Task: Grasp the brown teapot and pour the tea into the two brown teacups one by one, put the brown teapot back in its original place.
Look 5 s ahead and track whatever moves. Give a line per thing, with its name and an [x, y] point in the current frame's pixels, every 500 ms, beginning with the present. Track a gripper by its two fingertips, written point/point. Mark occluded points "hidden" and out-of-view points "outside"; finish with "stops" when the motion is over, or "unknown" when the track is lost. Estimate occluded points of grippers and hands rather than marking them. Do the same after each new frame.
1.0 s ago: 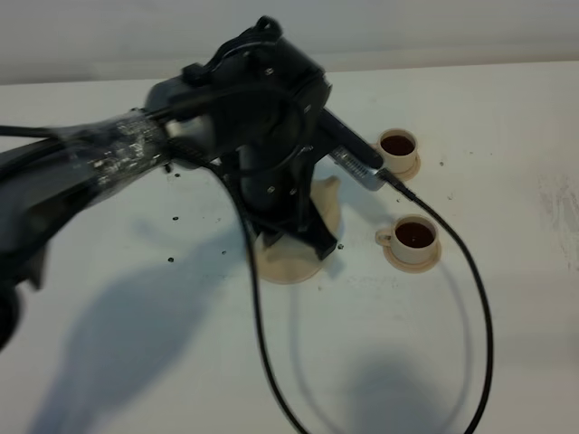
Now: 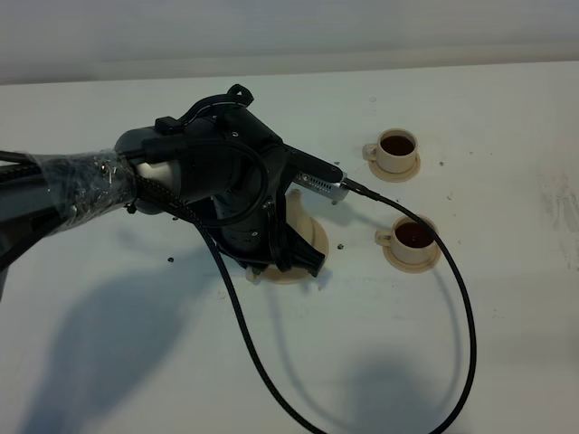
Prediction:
black robot gripper: [251, 263]/[261, 269] [253, 265]/[266, 271] [250, 264]/[266, 272] [207, 276]/[242, 293] [86, 364]/[124, 382] outside outside outside outside outside outside

